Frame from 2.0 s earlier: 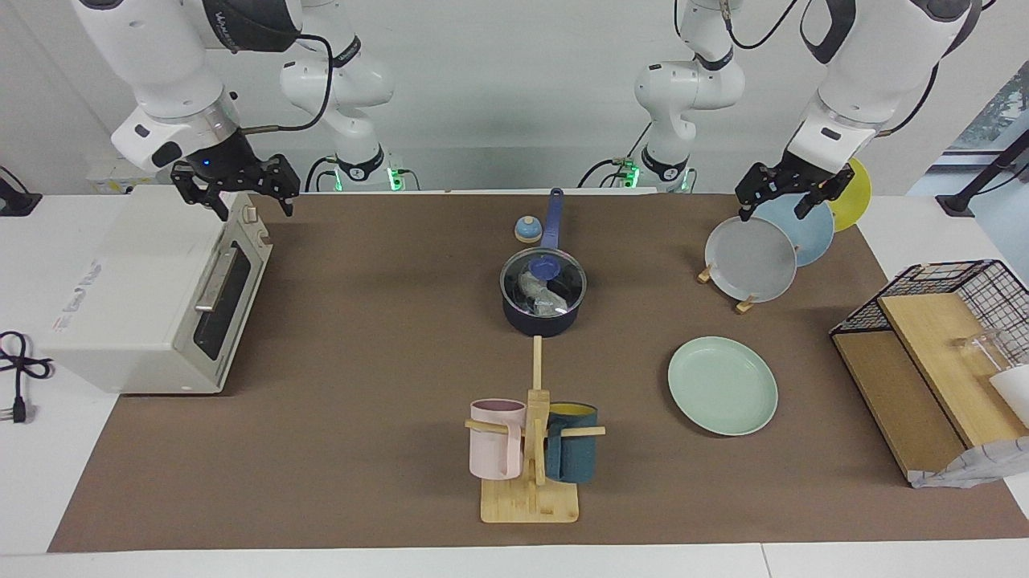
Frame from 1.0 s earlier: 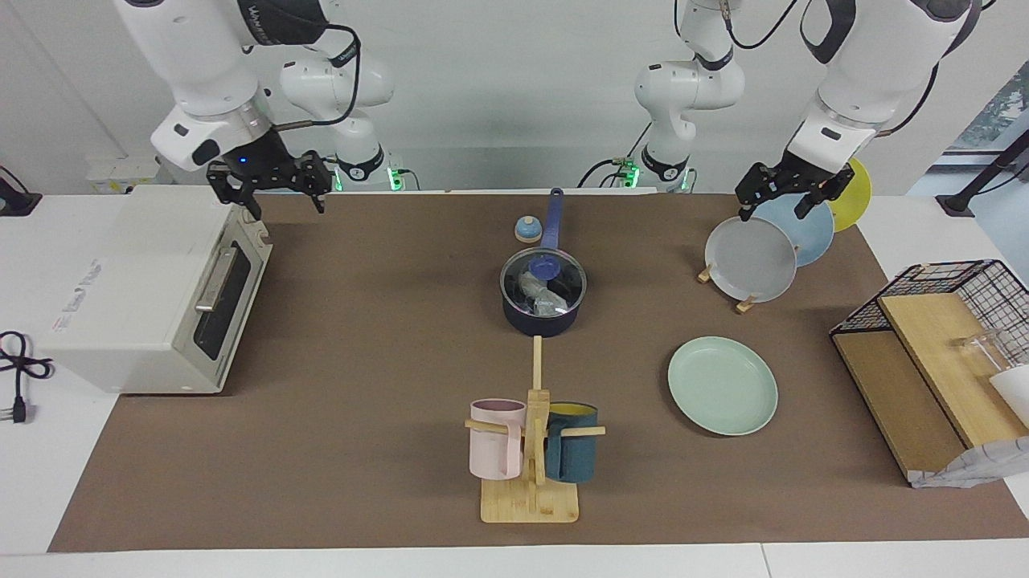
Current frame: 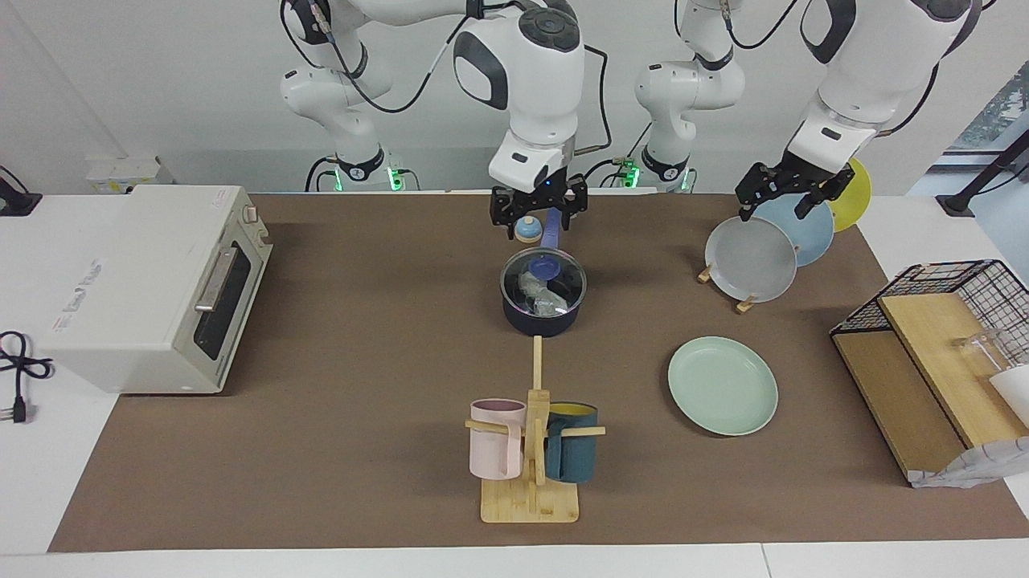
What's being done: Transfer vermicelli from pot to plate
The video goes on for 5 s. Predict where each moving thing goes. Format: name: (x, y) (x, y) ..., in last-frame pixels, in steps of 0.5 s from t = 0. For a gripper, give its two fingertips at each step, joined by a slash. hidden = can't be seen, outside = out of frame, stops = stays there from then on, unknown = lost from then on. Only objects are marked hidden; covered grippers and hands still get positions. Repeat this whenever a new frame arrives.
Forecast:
glass pot lid with blue knob: (543, 281) (543, 281) (543, 281) (543, 281) (543, 281) (543, 281) (543, 281) (541, 278) (514, 282) (424, 322) (339, 352)
robot's left gripper: (747, 218)/(799, 214) (753, 219)/(805, 215) (755, 219)/(807, 215) (756, 220)/(807, 216) (756, 220)/(807, 216) (756, 220)/(807, 216) (756, 220)/(807, 216) (756, 221)/(807, 217) (756, 222)/(808, 218) (711, 238)/(763, 236) (562, 279)/(610, 279)
robot's right gripper: (530, 252)/(577, 243) (541, 269)/(584, 258) (534, 274)/(573, 259) (527, 285)/(567, 271) (529, 286)/(567, 271) (534, 285)/(562, 274) (535, 285)/(561, 274) (533, 277)/(560, 266) (507, 278)/(536, 268) (406, 319)/(441, 311) (309, 350)/(346, 345)

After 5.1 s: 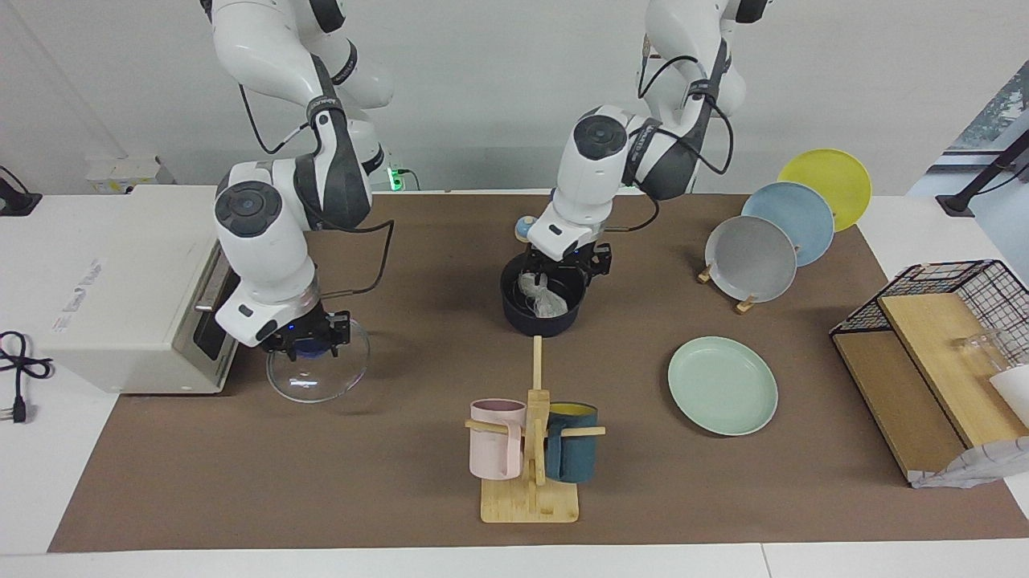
glass pot lid with blue knob: (317, 360) (311, 382) (322, 388) (334, 392) stops
white vermicelli bundle: (542, 295) (542, 295) (543, 297) (544, 299) (548, 299) (584, 287) (687, 302) (730, 330) (720, 373) (723, 385) (723, 385)
robot's left gripper: (539, 285)/(585, 285) (524, 292)/(567, 294) (518, 296)/(559, 298) (527, 300)/(550, 302) (545, 301)/(553, 301) (587, 280)/(596, 280) (695, 301)/(704, 301) (739, 350)/(747, 350) (724, 374)/(732, 374) (724, 382)/(732, 383) (716, 369)/(755, 374)
robot's right gripper: (297, 357)/(334, 353) (286, 382)/(322, 379) (305, 390)/(339, 386) (300, 390)/(349, 383) (275, 354)/(330, 349) (249, 271)/(309, 270) (248, 230)/(308, 230) (245, 217)/(303, 218) (244, 223)/(303, 224) (239, 222)/(297, 224) (228, 223)/(288, 222)

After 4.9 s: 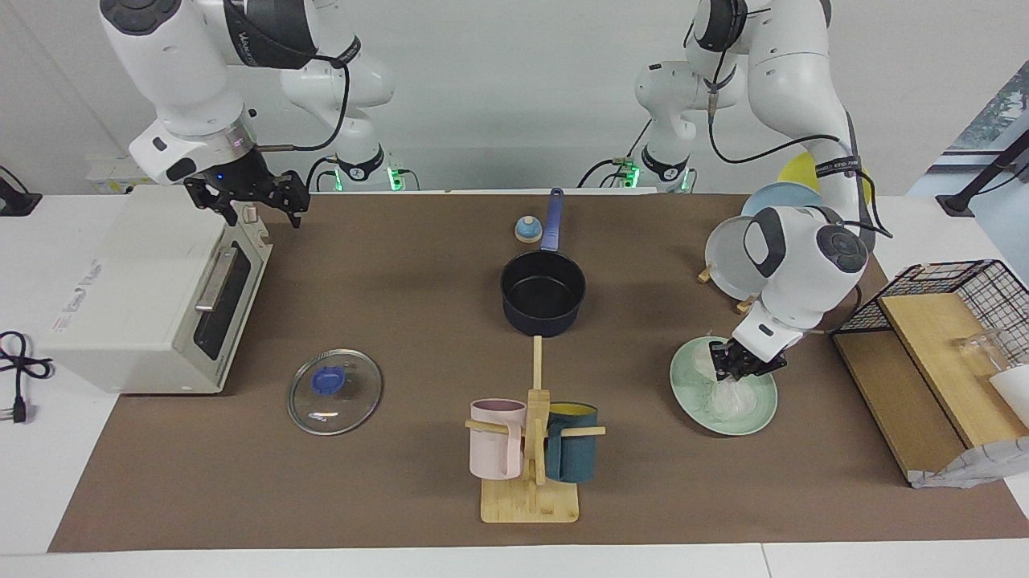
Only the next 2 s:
robot's left gripper: (716, 378)/(744, 381) (745, 316)/(796, 318) (768, 220)/(820, 218) (756, 219)/(806, 216) (762, 215)/(813, 212)

